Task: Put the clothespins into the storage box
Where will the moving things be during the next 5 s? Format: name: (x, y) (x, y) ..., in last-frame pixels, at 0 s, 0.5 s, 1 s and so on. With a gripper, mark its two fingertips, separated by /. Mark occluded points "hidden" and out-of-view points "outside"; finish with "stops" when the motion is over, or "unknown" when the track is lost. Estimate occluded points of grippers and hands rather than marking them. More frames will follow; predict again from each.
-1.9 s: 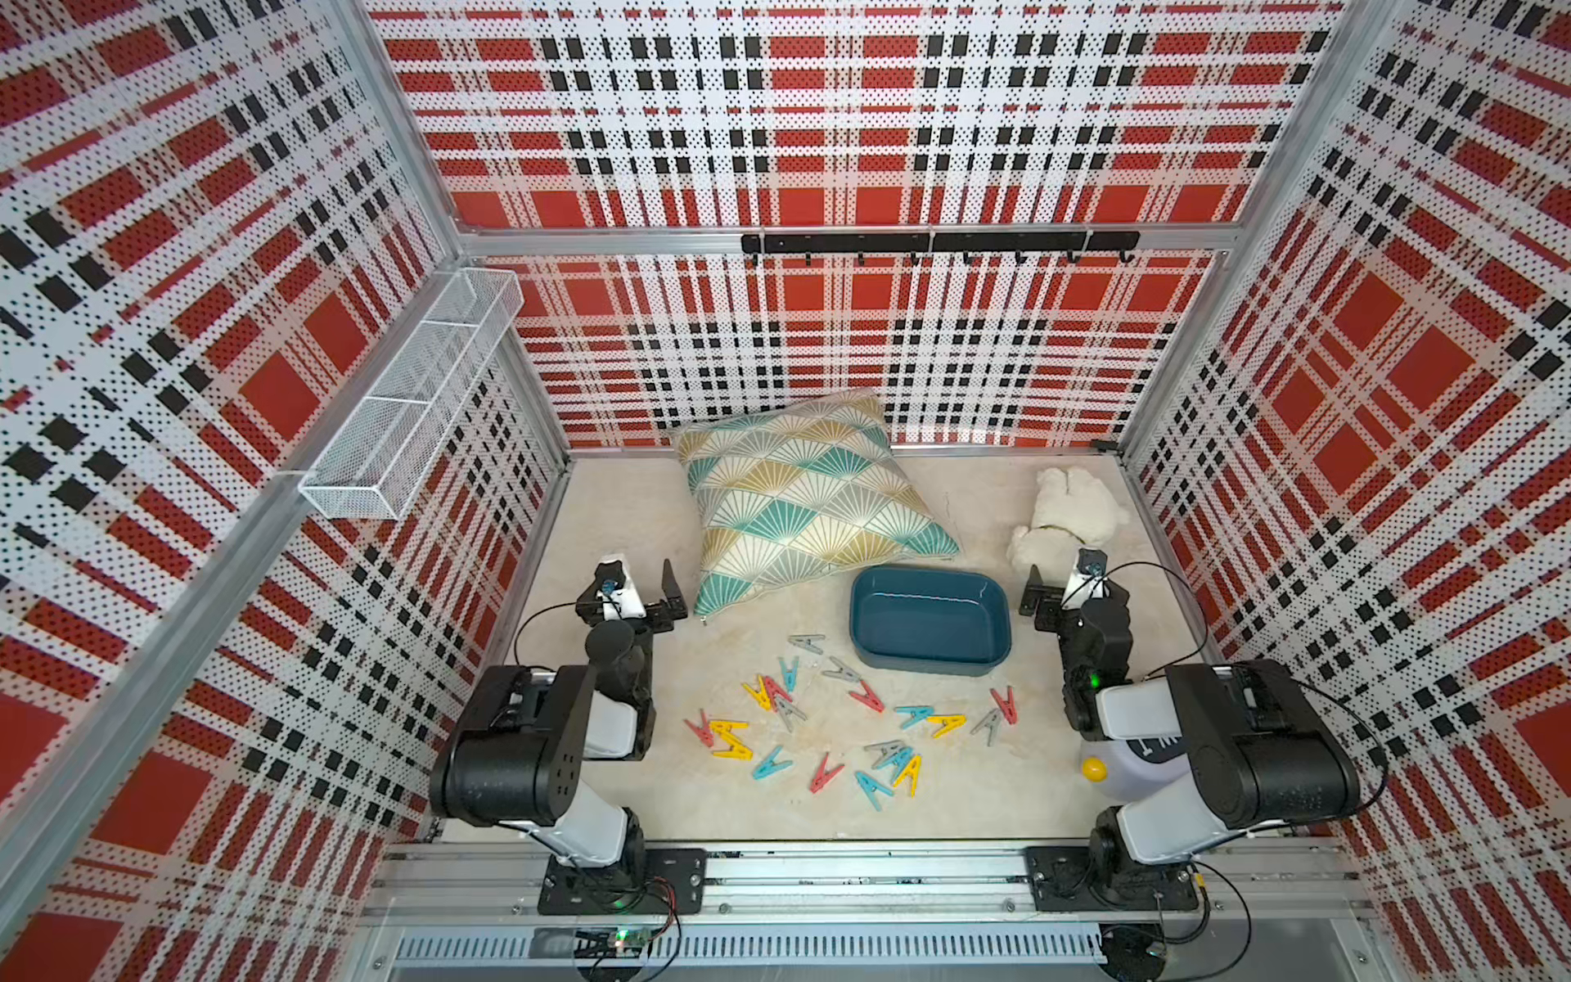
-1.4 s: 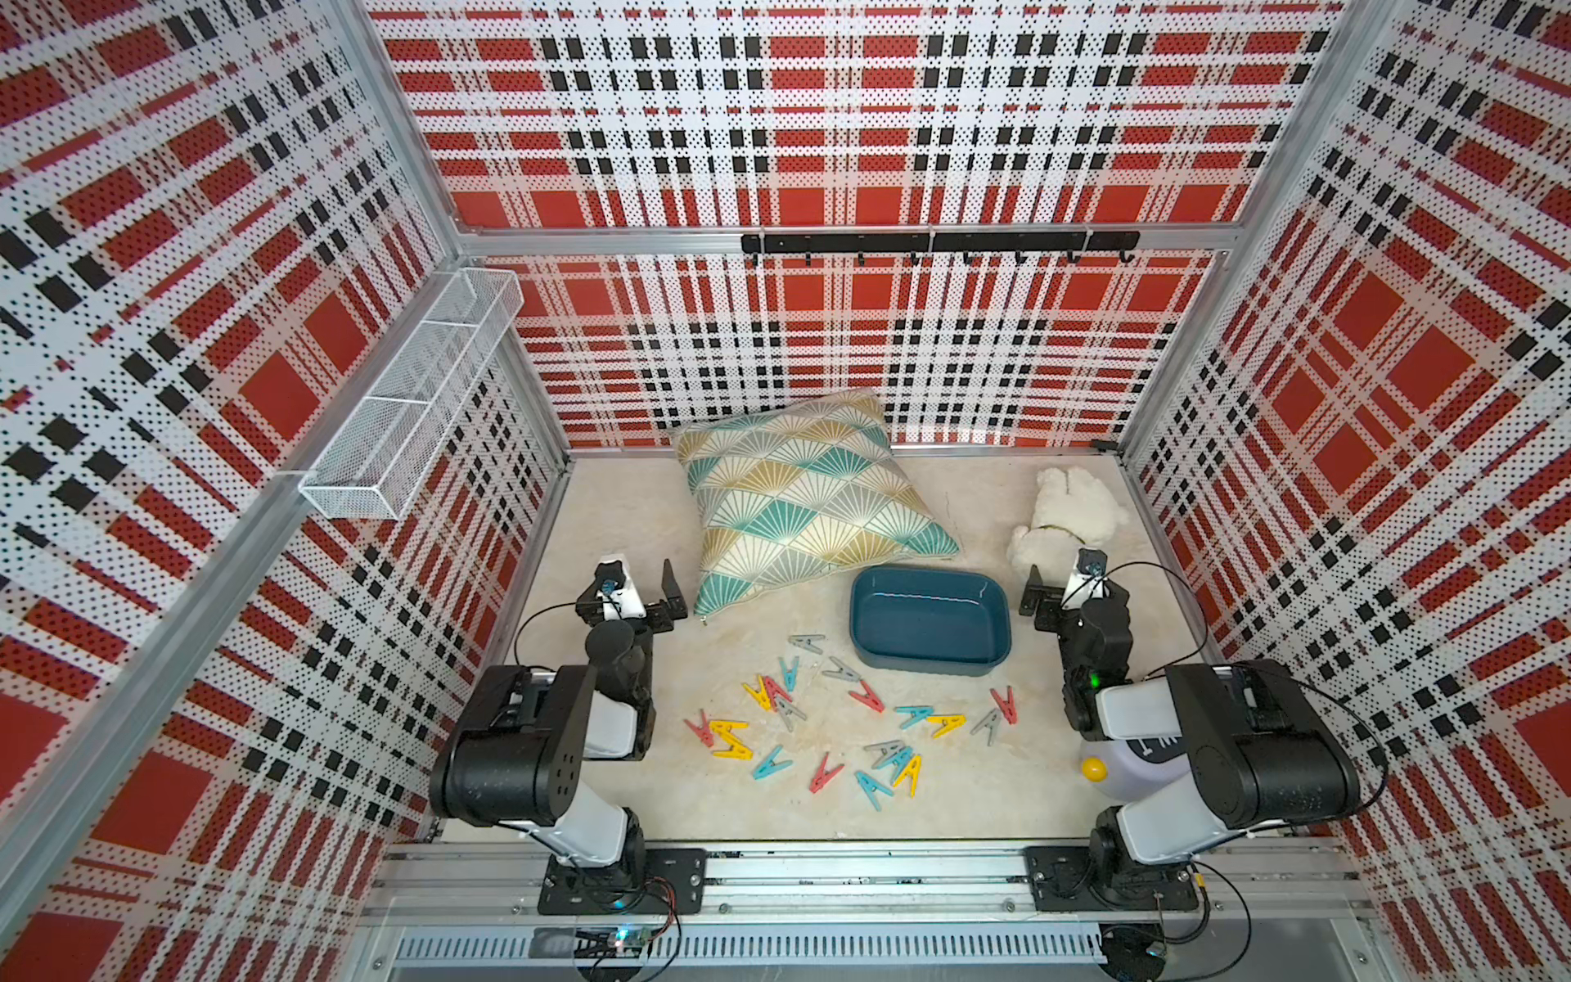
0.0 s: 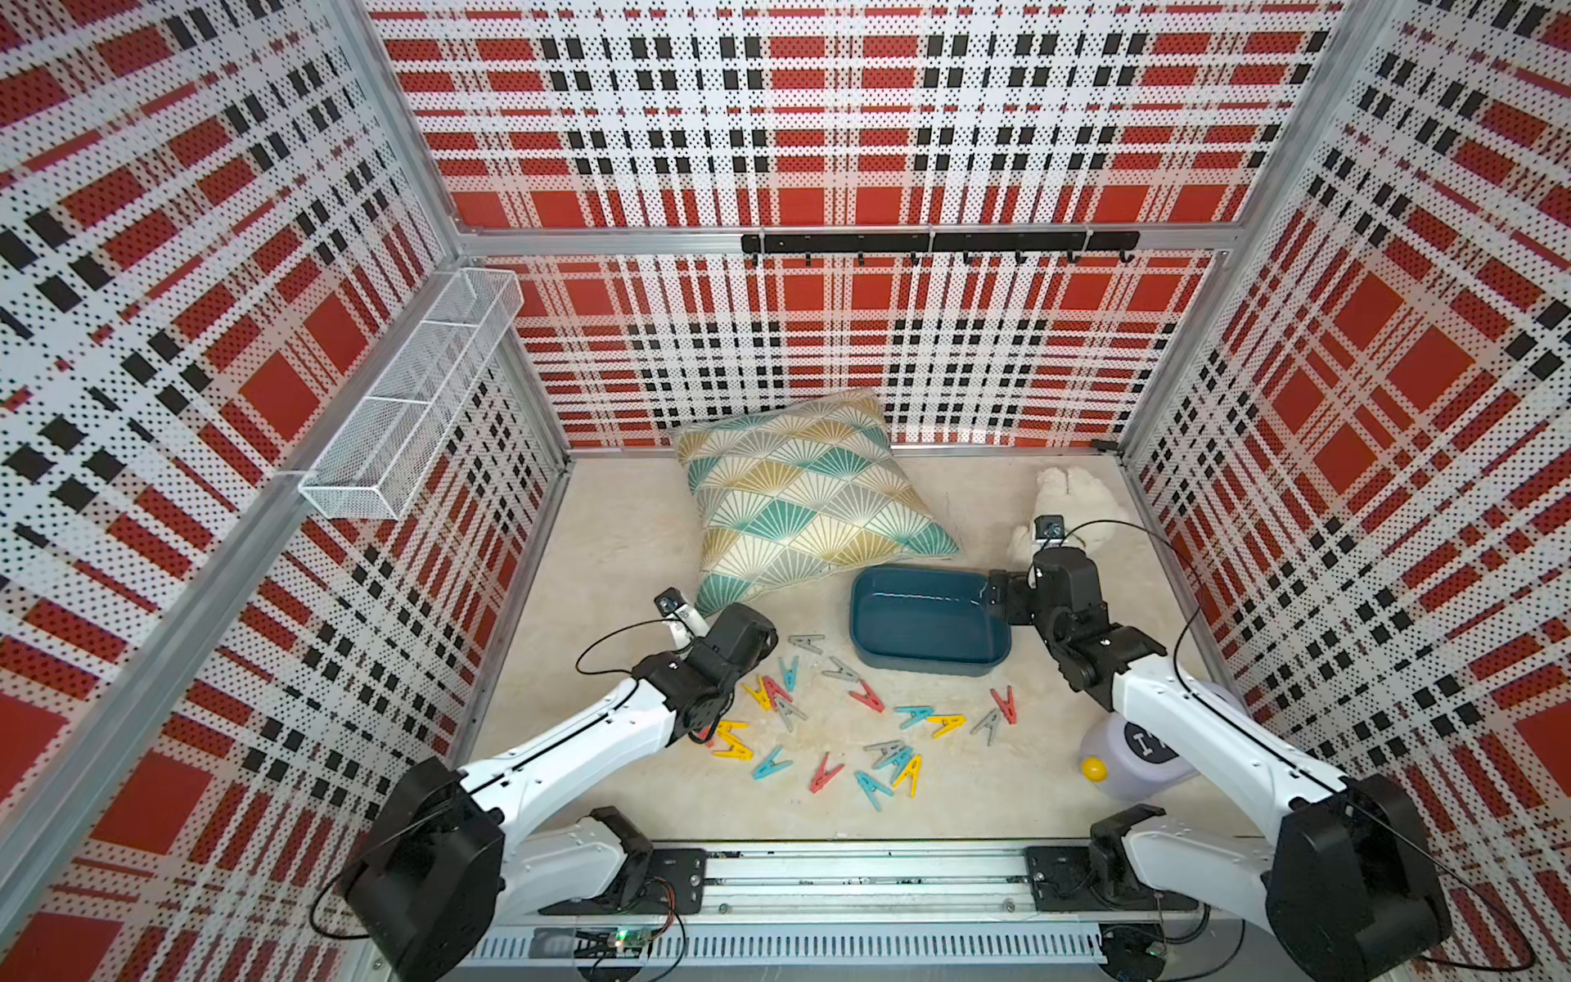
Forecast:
robot's left gripper: (692, 666)/(742, 631) (696, 692)/(721, 676) (697, 706)/(718, 695) (693, 718)/(707, 709) (695, 718)/(704, 712) (694, 711)/(696, 710) (752, 584)/(755, 583) (905, 575)/(908, 575) (902, 602)/(905, 603) (883, 615)/(886, 616) (873, 607)/(886, 613)

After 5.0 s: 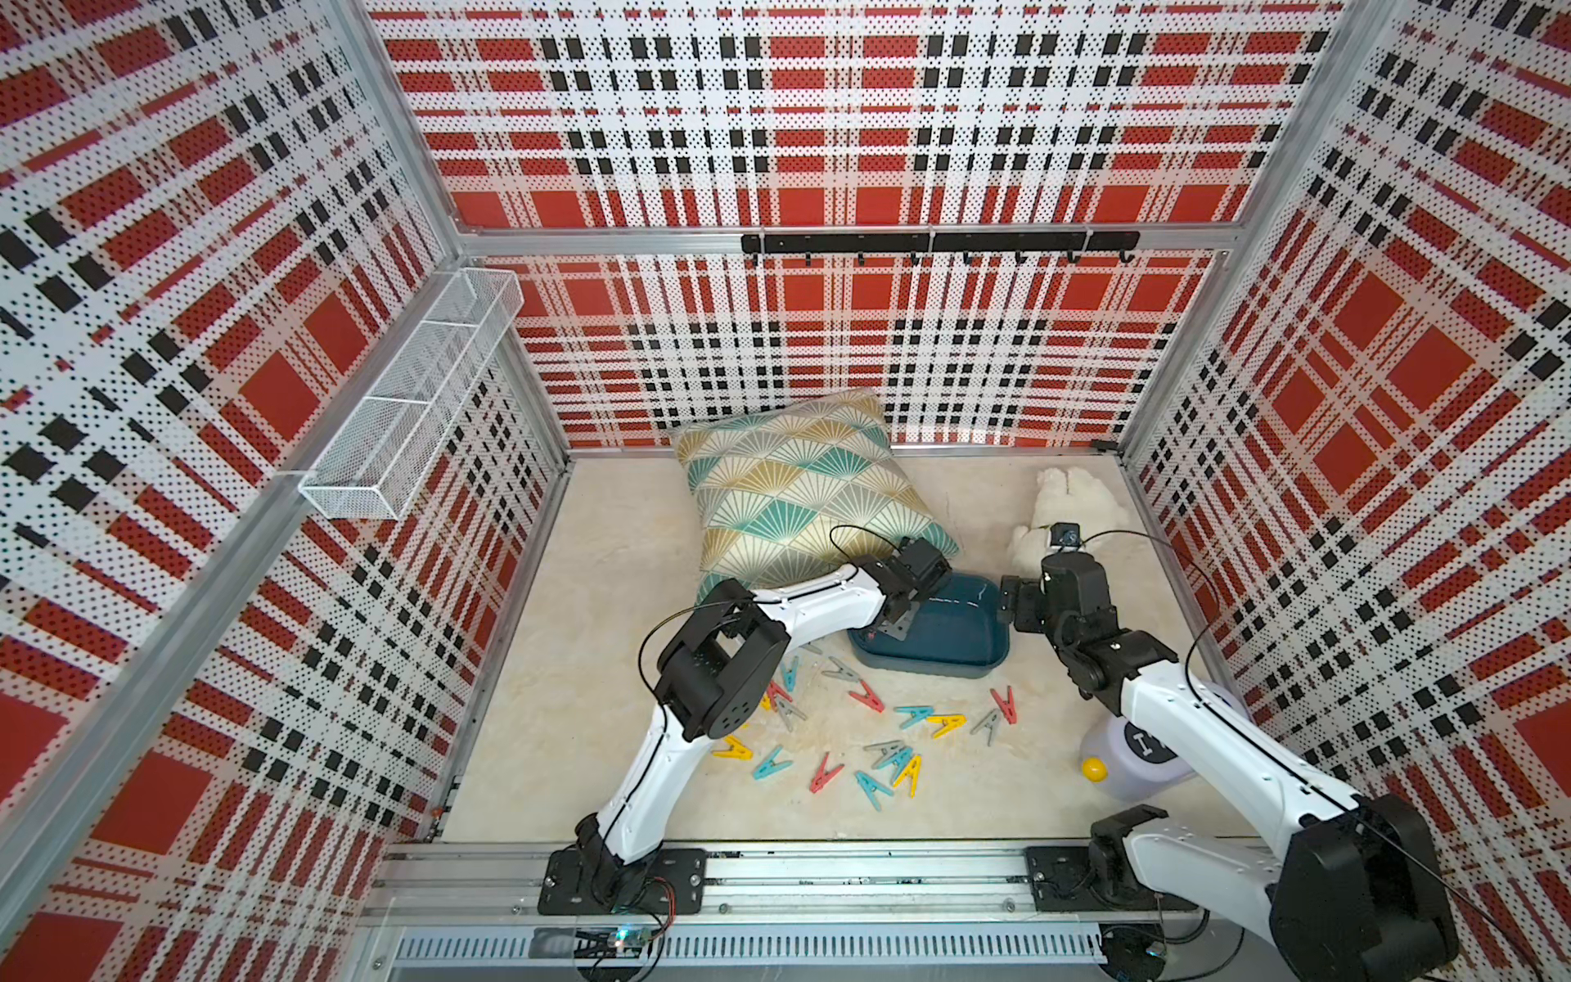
robot's left gripper: (873, 608)/(886, 615) (878, 554)/(897, 561) (781, 557)/(803, 557) (775, 541)/(797, 540) (766, 548)/(788, 547) (761, 562)/(783, 561) (759, 559)/(780, 558) (753, 563)/(773, 561) (755, 561)/(774, 559) (764, 562)/(782, 559) (749, 569)/(768, 566)
robot's right gripper: (1009, 582)/(1071, 588) (1007, 593)/(1069, 601) (1014, 663)/(1054, 678) (1014, 695)/(1040, 707) (1009, 694)/(1031, 703) (1008, 691)/(1026, 698) (1003, 687)/(1022, 693) (1004, 688)/(1014, 691) (1021, 680)/(1024, 681) (1013, 616)/(1016, 617) (955, 607)/(958, 606)

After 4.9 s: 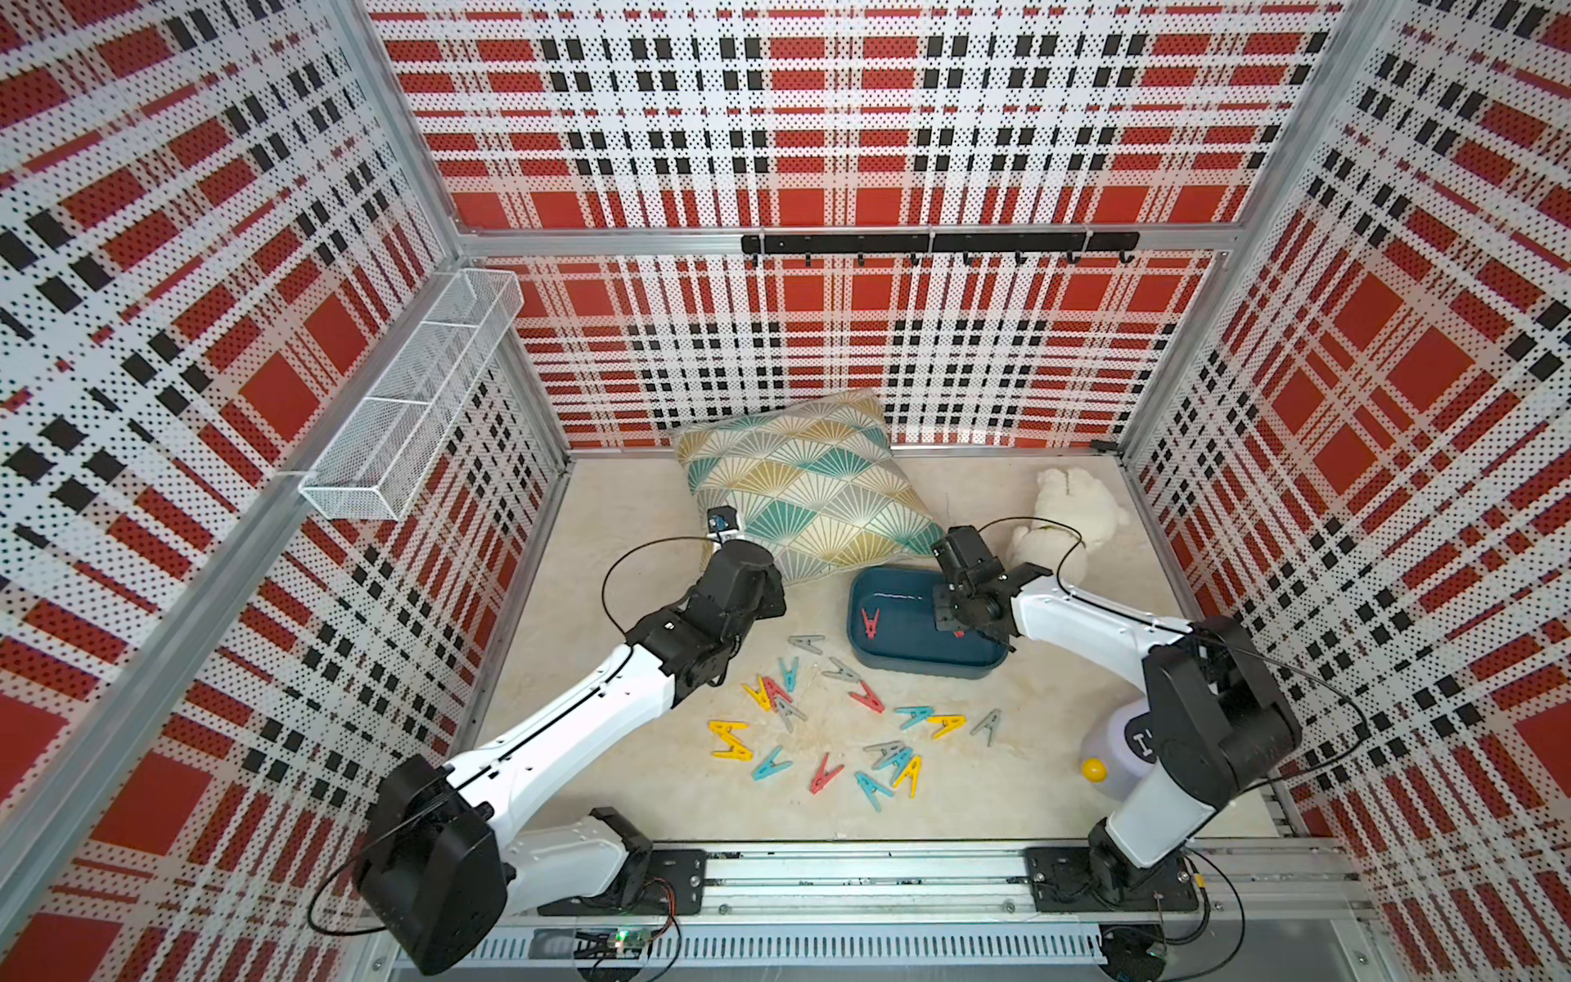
robot's left gripper: (750, 570)/(769, 567) (743, 569)/(762, 565) (736, 567)/(754, 563) (717, 564)/(737, 559) (703, 558)/(722, 552) (700, 558)/(719, 552) (704, 557)/(722, 552) (713, 562)/(731, 557) (726, 560)/(744, 556) stops
robot's right gripper: (955, 607)/(958, 606) (961, 605)/(966, 605) (955, 594)/(975, 593) (1004, 628)/(1035, 634) (989, 736)/(1022, 743) (984, 748)/(1011, 754) (990, 733)/(993, 733) (975, 651)/(978, 651) (937, 602)/(939, 602) (939, 613)/(942, 612) (945, 614)/(952, 613)

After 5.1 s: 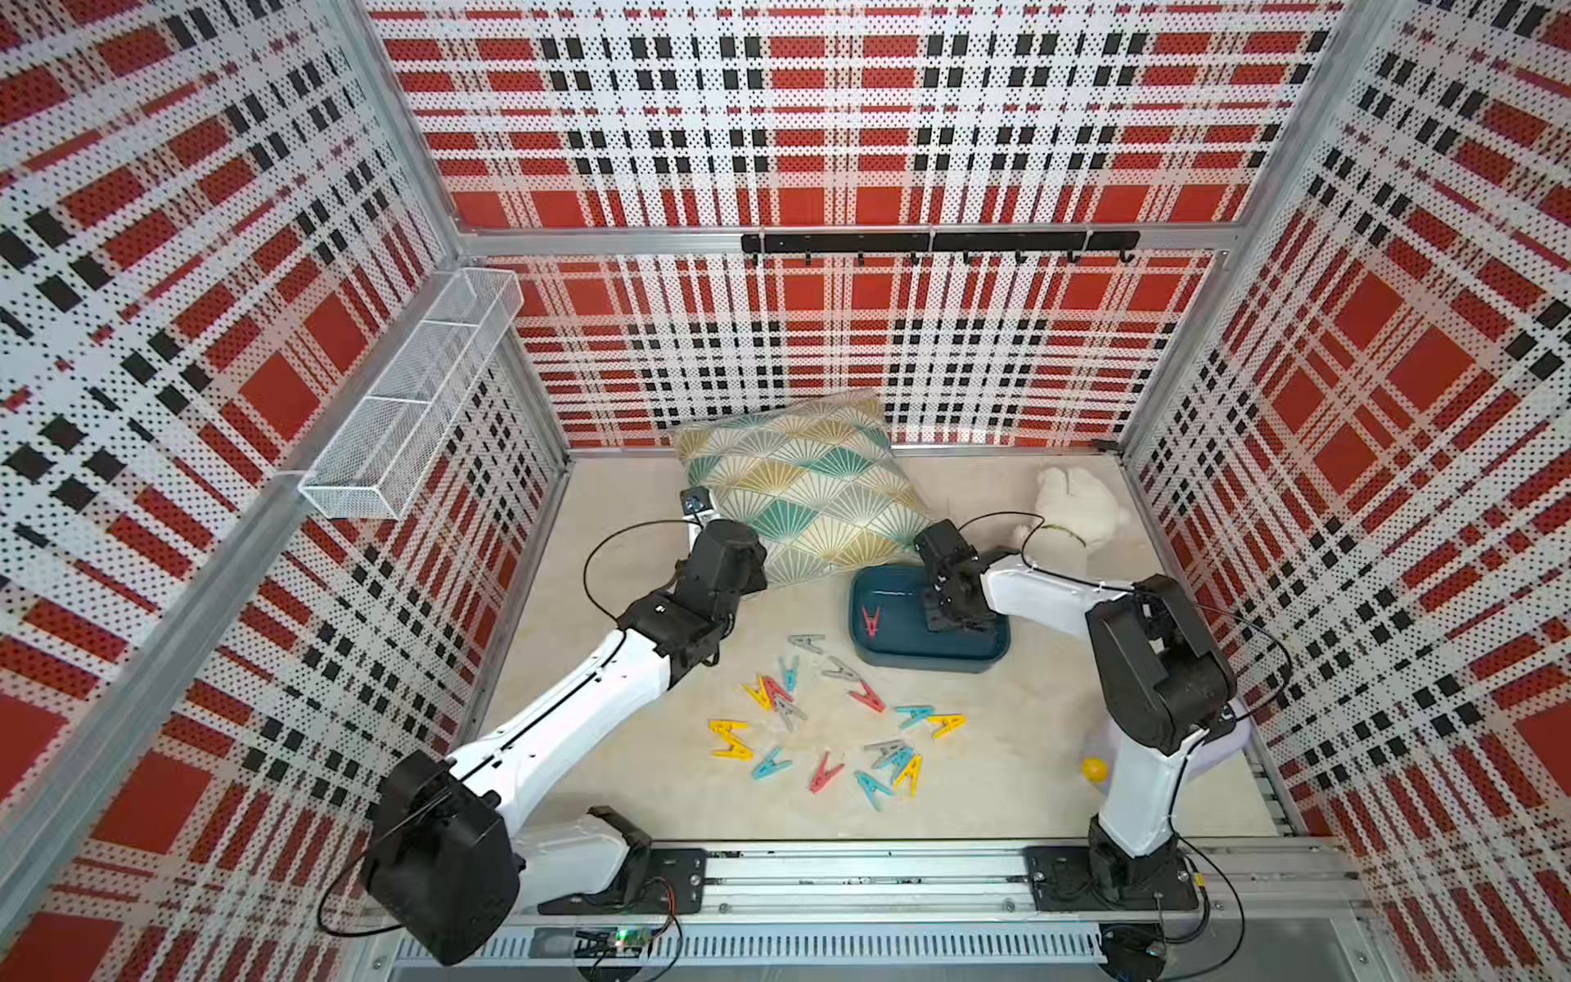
robot's right gripper: (943, 615)/(956, 613) (953, 594)/(973, 592) (937, 713)/(958, 707) (938, 738)/(959, 743) (931, 730)/(952, 738) (932, 730)/(952, 738) (942, 731)/(952, 734) (965, 725)/(968, 725) (923, 598)/(926, 598) (905, 608)/(908, 608) (917, 612)/(920, 612)

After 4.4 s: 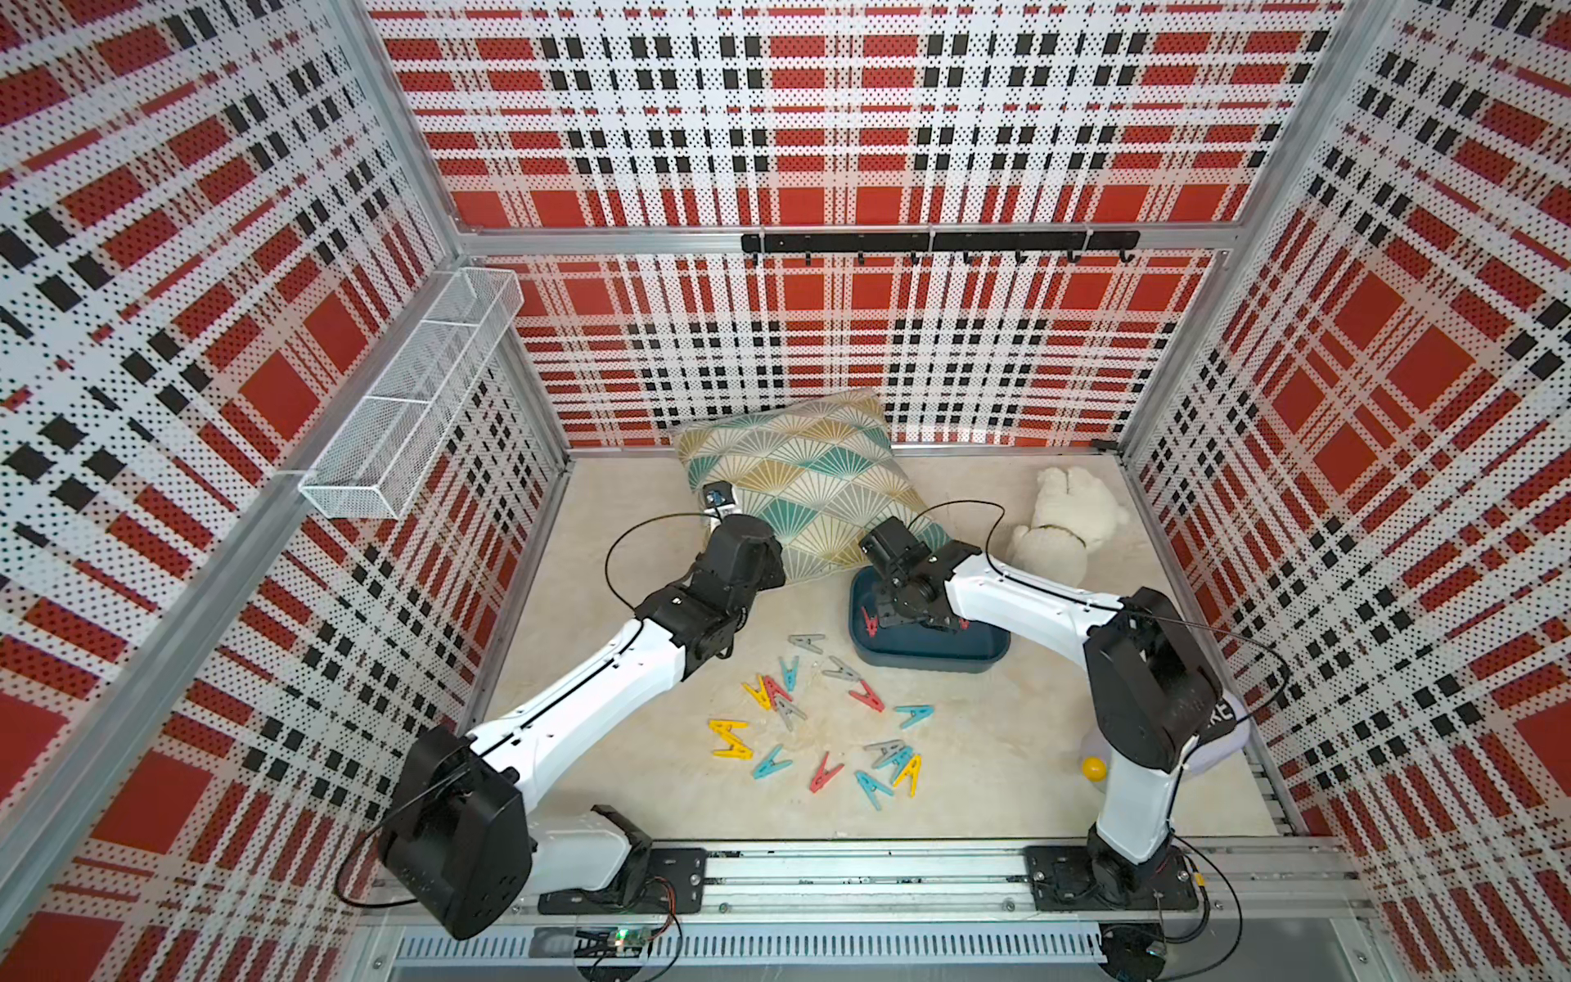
robot's right gripper: (901, 606)/(904, 605) (915, 611)/(918, 610) (922, 611)/(929, 610) (920, 592)/(936, 590) (928, 672)/(951, 669) (908, 776)/(933, 770) (905, 792)/(925, 788) (924, 781)/(929, 780) (956, 698)/(959, 697) (905, 605)/(908, 604) (900, 616)/(902, 616)

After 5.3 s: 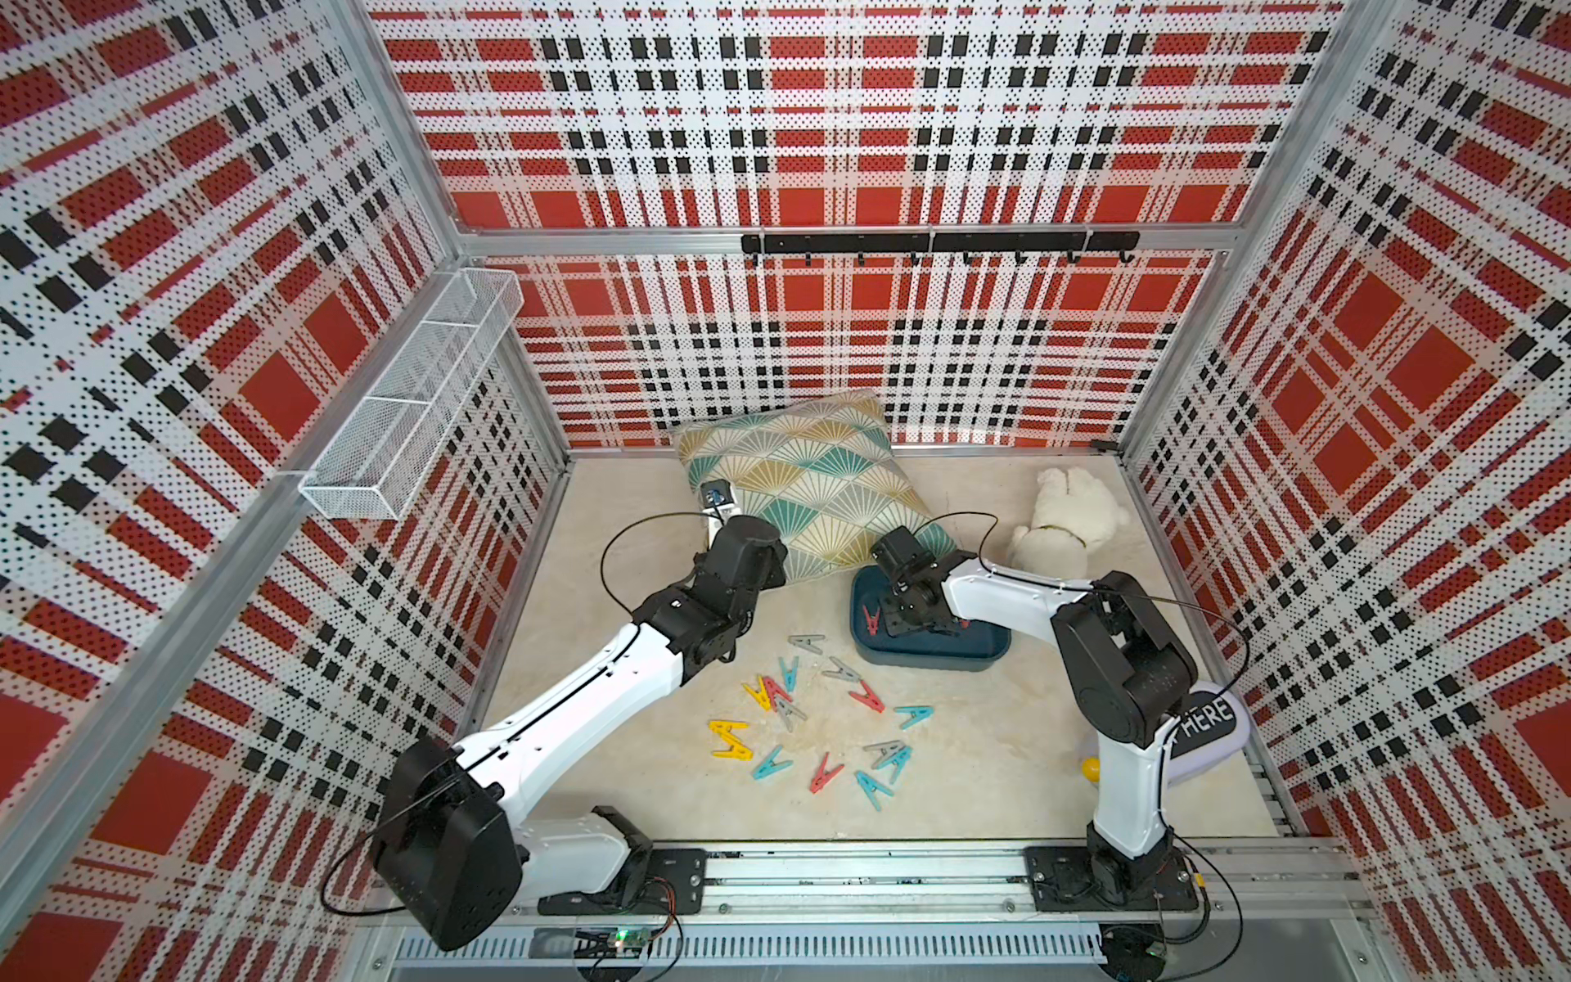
robot's left gripper: (742, 541)/(761, 537) (741, 541)/(760, 537) (740, 541)/(759, 537) (741, 529)/(761, 524) (743, 529)/(763, 525) (743, 529)/(763, 525) (744, 526)/(764, 522) (755, 529)/(775, 525) (770, 557)/(789, 555) (762, 563)/(781, 560) (763, 589)/(782, 587)
robot's right gripper: (905, 617)/(908, 616) (906, 612)/(918, 609) (920, 597)/(938, 593) (923, 741)/(945, 736) (888, 768)/(910, 763) (892, 771)/(910, 768) (913, 765)/(920, 764) (931, 706)/(935, 706) (885, 617)/(888, 616) (893, 619)/(895, 618) (890, 612)/(903, 609)

